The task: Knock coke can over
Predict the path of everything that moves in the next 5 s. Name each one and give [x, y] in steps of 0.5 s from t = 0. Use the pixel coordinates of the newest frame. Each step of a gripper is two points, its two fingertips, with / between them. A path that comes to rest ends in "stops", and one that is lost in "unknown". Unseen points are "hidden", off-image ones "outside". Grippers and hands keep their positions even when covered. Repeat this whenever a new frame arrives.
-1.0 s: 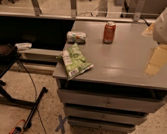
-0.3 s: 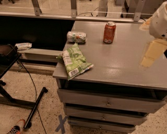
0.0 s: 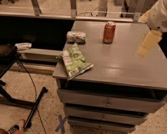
red coke can: [109, 32] [109, 32] [109, 32] [109, 32] [109, 32] [110, 32] [110, 32] [109, 26] [108, 23] [114, 32] [115, 37]
robot gripper: [139, 57]/[138, 20] [129, 45]/[136, 14] [118, 38]/[132, 13] [112, 37]/[124, 17] [106, 35]/[116, 20] [103, 34]/[111, 24] [105, 31]/[108, 26] [103, 25]/[106, 20] [101, 24]/[104, 19] [107, 35]/[109, 28] [109, 41]/[110, 34]

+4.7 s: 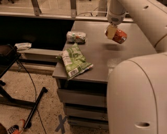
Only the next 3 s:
red coke can: [116, 35] [114, 38] [112, 42] [107, 47] [106, 47] stops
robot gripper: [110, 39]/[111, 32] [108, 43]/[109, 35] [107, 46]/[108, 39] [102, 52]/[103, 44] [100, 53]/[102, 45] [101, 55]/[102, 43] [102, 56]/[103, 41]

